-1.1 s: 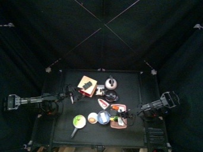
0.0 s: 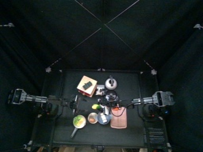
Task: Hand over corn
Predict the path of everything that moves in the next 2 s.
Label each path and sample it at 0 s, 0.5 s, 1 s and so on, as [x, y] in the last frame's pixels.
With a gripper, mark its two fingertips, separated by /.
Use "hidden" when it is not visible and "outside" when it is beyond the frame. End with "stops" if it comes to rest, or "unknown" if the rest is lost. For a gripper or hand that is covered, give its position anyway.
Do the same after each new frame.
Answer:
left gripper: [87, 101]/[88, 111] [90, 102]/[89, 112] [91, 102]/[90, 111] stops

